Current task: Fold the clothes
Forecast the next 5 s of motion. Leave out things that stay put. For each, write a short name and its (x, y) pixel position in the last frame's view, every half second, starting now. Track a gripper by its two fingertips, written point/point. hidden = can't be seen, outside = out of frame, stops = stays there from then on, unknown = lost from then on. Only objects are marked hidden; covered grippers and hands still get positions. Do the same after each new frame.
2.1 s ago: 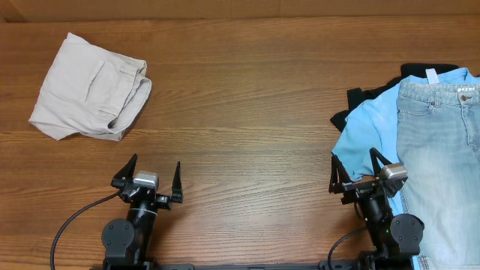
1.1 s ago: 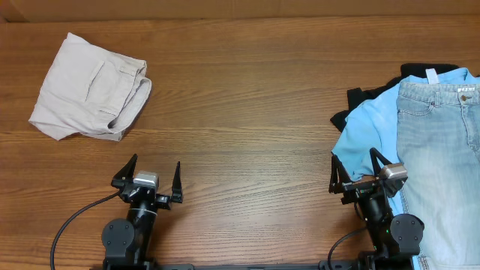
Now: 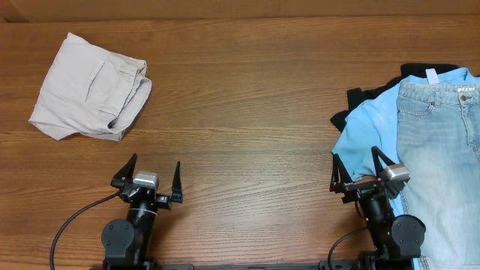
light blue denim shorts: (444, 174) (444, 174) (444, 174) (444, 174) (444, 174) (444, 174) (444, 174) (442, 168) (393, 152) (263, 155) (263, 155)
robot's left gripper: (137, 156)/(178, 163) (139, 150)/(181, 160) (119, 132)/(167, 139) (126, 104)/(170, 103) (128, 109)/(172, 108) (129, 118)/(172, 116) (129, 118)/(172, 116) (129, 120)/(172, 118) (72, 94)/(121, 81) (51, 81)/(106, 70) (170, 79)/(170, 79)
robot's right gripper: (335, 157)/(372, 148) (325, 163)/(359, 149) (328, 163)/(362, 153) (326, 95)/(358, 102) (389, 86)/(409, 101) (392, 104)/(405, 112) (402, 111)/(406, 114) (425, 95)/(426, 96) (377, 30)/(378, 30) (222, 102)/(254, 85) (320, 62)/(349, 73)

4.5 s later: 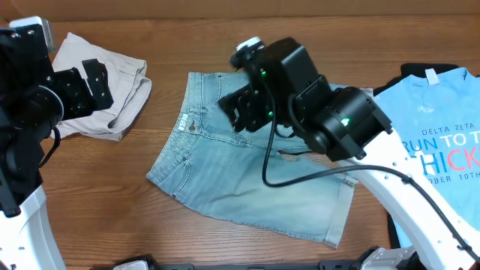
light blue denim shorts: (263, 155) (263, 155) (259, 154) (245, 149) (215, 142) (215, 142) (215, 142) (215, 138) stops
folded beige shorts: (90, 90) (90, 90) (90, 90) (90, 90) (75, 93) stops
robot's left gripper: (51, 81)/(106, 70) (170, 79)/(170, 79) (200, 101)/(200, 101) (177, 103)/(177, 103) (142, 94)/(143, 94) (113, 31)/(124, 28) (40, 47)/(78, 39) (61, 117)/(99, 104) (71, 169)/(103, 150) (93, 192)/(126, 171) (99, 198)/(129, 177)
robot's right gripper: (222, 102)/(254, 85) (320, 62)/(349, 73) (337, 70)/(367, 85) (329, 92)/(358, 106) (313, 128)/(334, 138) (307, 160)/(325, 167) (306, 161)/(324, 168) (314, 141)/(315, 141) (313, 162)/(329, 170) (300, 191)/(315, 200) (307, 203)/(310, 205)

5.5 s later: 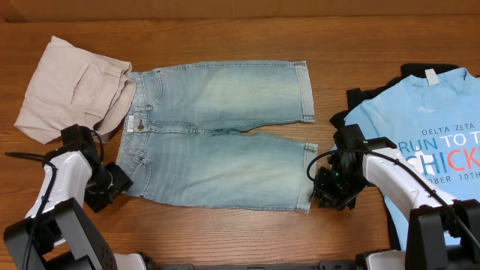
light blue denim shorts: (217, 137) (217, 138) (217, 139) (217, 138) (217, 139) (216, 138) (215, 133) (214, 129) (210, 127) stops
robot's left gripper: (107, 205)/(125, 190) (112, 202)/(125, 190) (109, 208)/(131, 189) (106, 197)/(123, 182) (123, 195)/(123, 195) (96, 179)/(97, 178) (99, 184)/(101, 183) (100, 173)/(101, 172) (101, 141)/(102, 140) (112, 143)/(114, 142) (94, 145)/(124, 126)
robot's right gripper: (310, 202)/(318, 207) (300, 207)/(312, 213) (302, 215)/(302, 215) (304, 206)/(305, 206) (309, 205)/(309, 205) (322, 165)/(322, 165) (334, 157)/(334, 157) (327, 127)/(327, 127) (317, 99)/(317, 99) (314, 105)/(314, 105) (314, 102)/(339, 109)

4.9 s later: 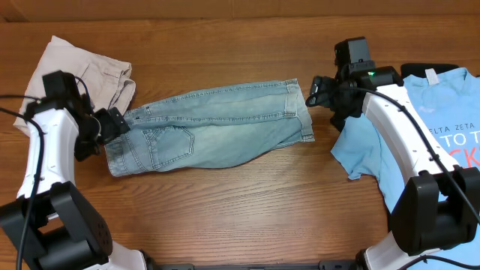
light blue denim shorts: (208, 127) (208, 127) (208, 127) (208, 127) (208, 127) (215, 126) (227, 124) stops
robot's left gripper: (96, 149)/(125, 130) (107, 139)/(137, 124) (125, 135)/(155, 124) (125, 135)/(155, 125) (125, 135)/(155, 125) (125, 134)/(155, 123) (125, 132)/(155, 122) (124, 130)/(155, 119) (123, 130)/(155, 119) (149, 141)/(150, 141) (149, 138)/(167, 131)
robot's right gripper: (312, 99)/(340, 106) (294, 118)/(311, 119) (285, 122)/(296, 123) (283, 113)/(292, 114) (286, 106)/(291, 107) (301, 84)/(302, 84) (306, 83)/(307, 83) (310, 81)/(310, 82) (303, 77)/(326, 87) (288, 109)/(288, 109) (269, 89)/(271, 90)

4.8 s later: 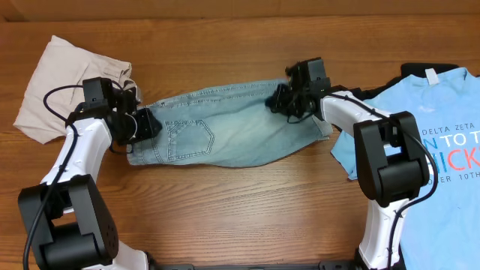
light blue denim shorts: (229, 124) (228, 124) (225, 126) (233, 130) (248, 134) (248, 133) (248, 131) (248, 130) (247, 128) stops
robot's left gripper: (152, 129)/(160, 126) (139, 148)/(163, 140) (142, 132)/(159, 127) (117, 141)/(148, 127) (137, 139)/(158, 131) (163, 130)/(167, 129) (159, 118)/(169, 114) (153, 117)/(173, 111) (163, 119)/(167, 118) (150, 103)/(171, 98) (136, 109)/(160, 102)
robot's right gripper: (267, 103)/(268, 104) (291, 109)/(293, 111) (296, 143)/(299, 144) (309, 153)/(310, 153) (327, 157)/(329, 158) (326, 147)/(330, 149) (324, 143)/(330, 145) stops

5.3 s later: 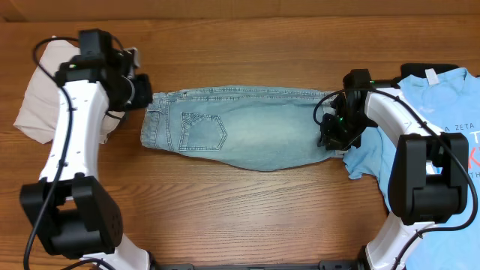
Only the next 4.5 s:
light blue denim shorts: (247, 126) (246, 127) (242, 133) (242, 133) (243, 135) (233, 136) (235, 134) (259, 139) (250, 132) (257, 133)
robot's left gripper: (150, 99)/(152, 99) (160, 135)/(168, 133) (125, 123)/(157, 114) (140, 138)/(170, 130) (166, 139)/(170, 138) (142, 124)/(144, 124) (189, 106)/(192, 106) (225, 117)/(229, 118) (191, 96)/(196, 97) (243, 106)/(254, 109)
robot's right gripper: (319, 145)/(326, 147) (317, 151)/(324, 154) (317, 156)/(325, 159) (317, 155)/(325, 158) (318, 154)/(326, 157) (323, 147)/(331, 150) (324, 140)/(333, 143) (325, 149)/(328, 150) (309, 160)/(311, 161) (306, 161)/(309, 162)

